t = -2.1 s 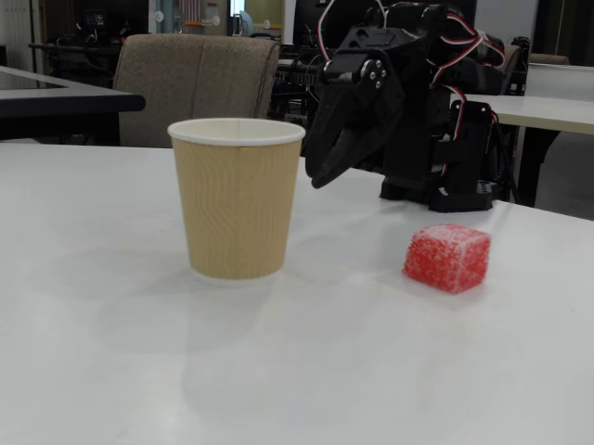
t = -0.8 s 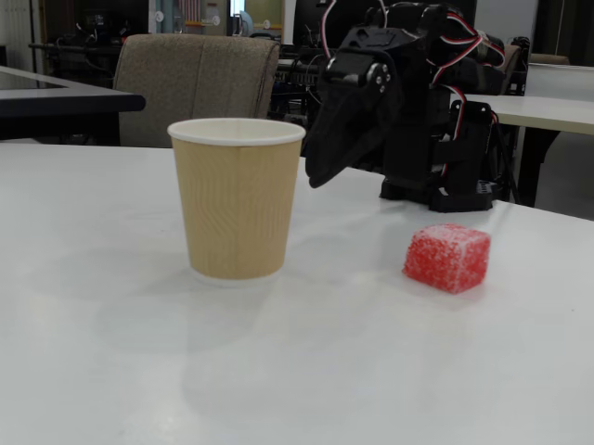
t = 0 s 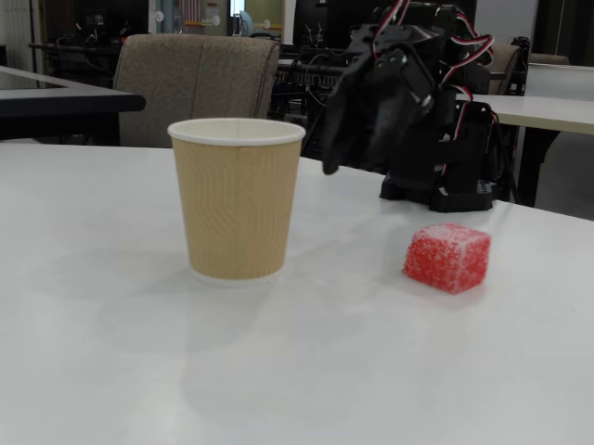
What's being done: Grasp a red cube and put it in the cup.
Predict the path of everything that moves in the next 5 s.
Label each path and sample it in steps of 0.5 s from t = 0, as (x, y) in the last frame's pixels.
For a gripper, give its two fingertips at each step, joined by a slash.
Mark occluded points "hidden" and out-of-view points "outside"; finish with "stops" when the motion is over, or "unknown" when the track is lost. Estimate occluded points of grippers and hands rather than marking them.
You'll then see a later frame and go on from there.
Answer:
black robot gripper: (329, 172)/(373, 161) (372, 182)/(482, 157) (414, 191)/(565, 140) (412, 204)/(564, 160) (412, 207)/(561, 160) (423, 208)/(573, 161) (421, 216)/(572, 170) (412, 220)/(560, 175) (391, 224)/(538, 183) (395, 235)/(539, 197) (403, 236)/(533, 180)

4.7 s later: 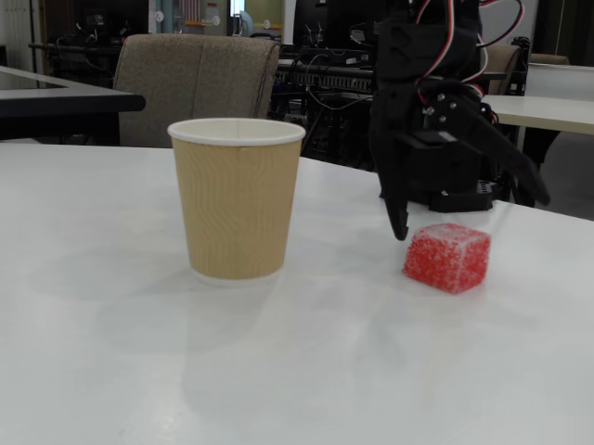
black robot gripper: (401, 238)/(545, 201) (405, 235)/(524, 166) (396, 231)/(523, 186) (394, 228)/(527, 202) (418, 227)/(554, 202) (441, 222)/(581, 205) (417, 233)/(562, 206) (368, 235)/(511, 214) (361, 251)/(508, 233) (354, 255)/(501, 238) (348, 259)/(497, 242)

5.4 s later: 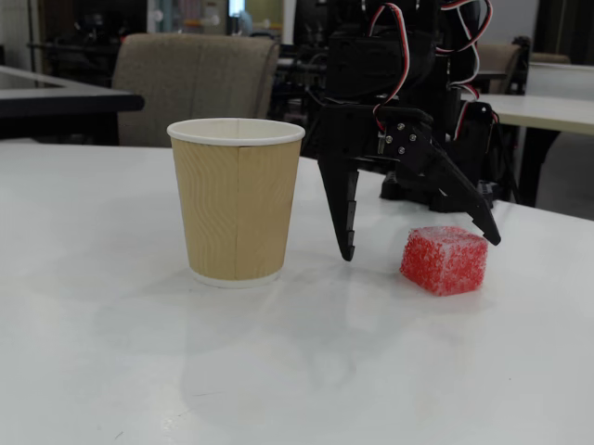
red foam cube: (445, 260) (440, 260) (418, 258) (418, 258) (418, 258) (416, 257) (401, 255) (371, 249) (361, 233) (362, 206) (366, 171)
black robot gripper: (348, 259)/(497, 242) (341, 258)/(488, 242) (326, 254)/(467, 241) (362, 260)/(512, 240) (364, 263)/(517, 245) (350, 271)/(496, 259) (350, 270)/(449, 275) (348, 266)/(403, 277) (339, 248)/(392, 261) (339, 221)/(392, 234) (340, 190)/(394, 200)

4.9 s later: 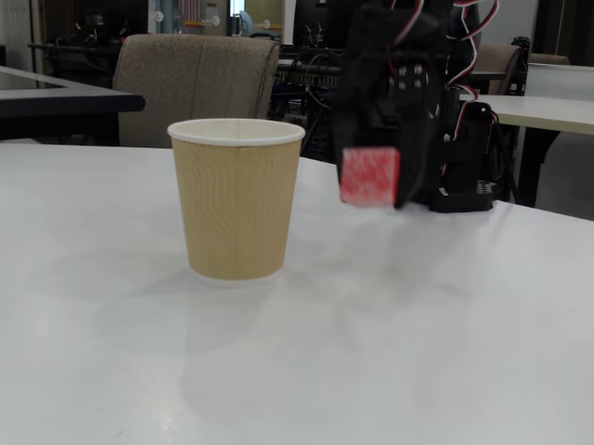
red foam cube: (369, 177) (354, 144) (344, 107) (380, 86) (380, 89) (319, 90) (284, 73) (260, 59) (244, 70) (229, 58) (228, 58)
brown paper cup: (236, 199) (236, 199) (236, 199) (236, 199) (236, 199) (231, 199) (213, 197) stops
black robot gripper: (344, 195)/(398, 207) (325, 165)/(381, 172) (315, 121)/(372, 130) (348, 106)/(413, 106) (348, 111)/(411, 110) (289, 103)/(344, 111) (254, 87)/(302, 91) (230, 78)/(272, 76) (217, 92)/(258, 92) (202, 81)/(244, 79) (202, 82)/(271, 74)

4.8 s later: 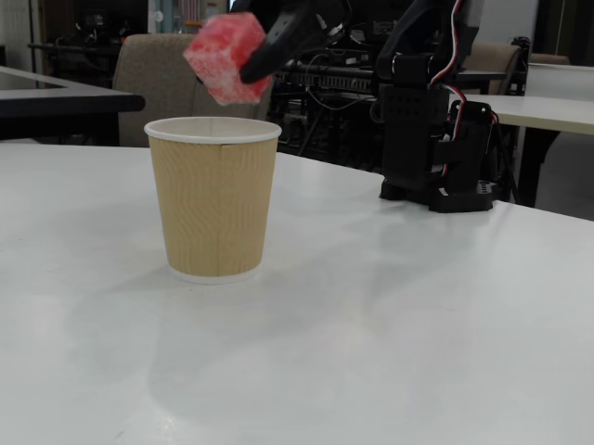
black robot gripper: (200, 80)/(244, 78) (205, 86)/(312, 68) (209, 76)/(252, 71) (221, 73)/(225, 75) (253, 87)/(256, 90) (271, 106)/(275, 110) (296, 152)/(298, 159) (307, 156)/(312, 167) (308, 157)/(314, 169) (305, 164)/(311, 176) (303, 172)/(308, 184)

